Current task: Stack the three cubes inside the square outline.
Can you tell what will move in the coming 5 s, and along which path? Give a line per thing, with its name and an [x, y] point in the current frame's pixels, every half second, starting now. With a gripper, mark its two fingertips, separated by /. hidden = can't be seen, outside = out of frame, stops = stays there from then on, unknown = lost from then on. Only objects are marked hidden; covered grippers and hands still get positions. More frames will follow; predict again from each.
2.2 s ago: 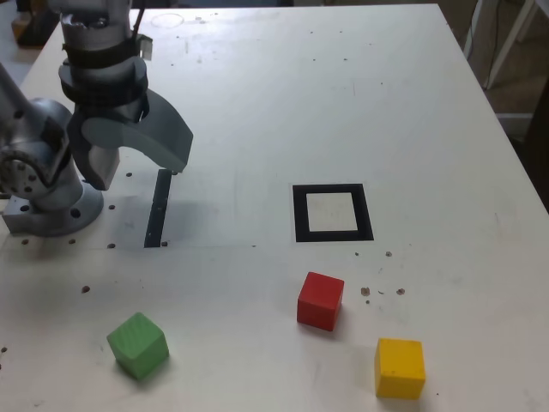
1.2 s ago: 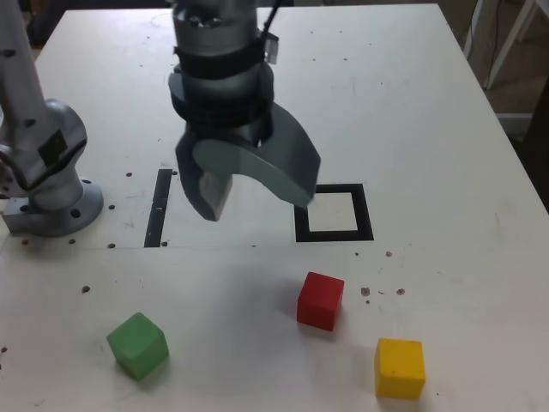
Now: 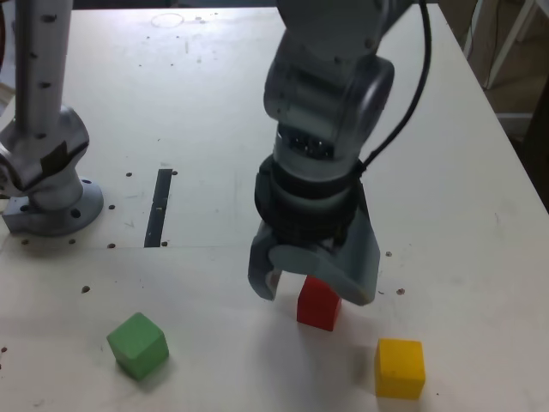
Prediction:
red cube: [320, 301] [320, 302] [320, 303] [309, 254] [298, 202] [311, 169] [321, 186] [326, 193] [331, 199] [335, 203] [335, 203]
gripper: [359, 302]/[282, 281] [356, 318]/[292, 299] [341, 319]/[303, 308] [333, 314]/[303, 306] [316, 218]/[286, 212] [322, 178]/[294, 176] [335, 203]/[308, 201] [343, 210]/[317, 208] [378, 211]/[319, 207] [383, 201]/[307, 195] [403, 192]/[314, 183]

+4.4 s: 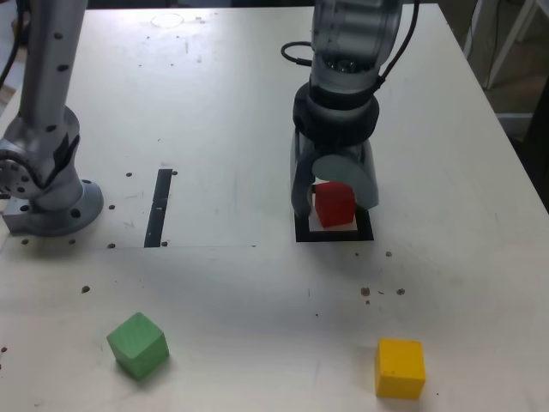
yellow cube: [400, 368] [400, 368] [400, 368] [400, 368] [400, 369] [401, 370] [401, 371] [401, 370] [385, 344] [322, 240] [303, 166]
gripper: [383, 207]/[308, 202] [393, 186]/[309, 180] [445, 280]/[347, 258] [465, 354]/[367, 328] [429, 369]/[360, 348] [428, 378]/[365, 359] [435, 389]/[371, 371] [418, 384]/[376, 372] [402, 371]/[378, 364] [336, 254]/[314, 249] [308, 164]/[287, 162]

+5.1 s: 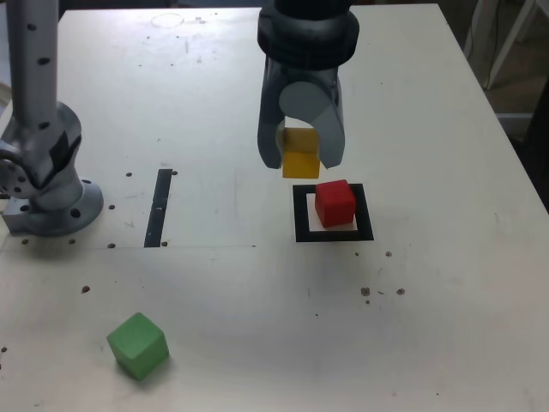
yellow cube: [301, 153] [326, 155] [335, 173] [335, 179] stops
gripper: [309, 160]/[288, 158] [333, 163]/[313, 161] [343, 180]/[323, 178] [368, 190]/[321, 184] [392, 183]/[313, 174] [332, 185]/[247, 163] [218, 280]/[142, 223] [143, 372]/[90, 298] [144, 390]/[100, 332] [148, 358]/[121, 328] [141, 333]/[130, 321]

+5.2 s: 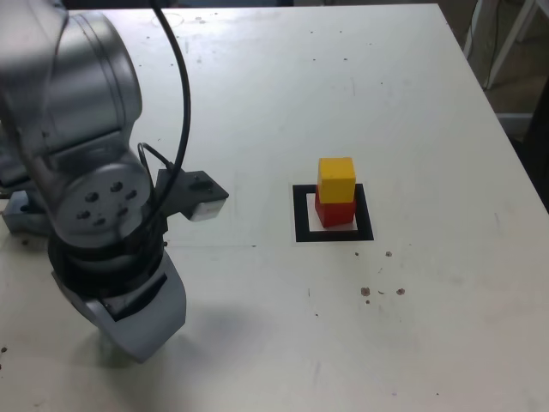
green cube: hidden hidden [311, 161] [341, 119] [342, 138] [336, 146] [336, 143] [338, 148] [337, 153] stops
gripper: [136, 322]/[128, 314] [183, 226]/[175, 223] [309, 169]/[298, 168] [337, 128]/[328, 128] [334, 161]/[325, 160] [333, 154]/[320, 152] [332, 153]/[319, 151] [341, 158]/[323, 155] [382, 168]/[317, 157] [383, 151]/[309, 139] [312, 112]/[228, 98]

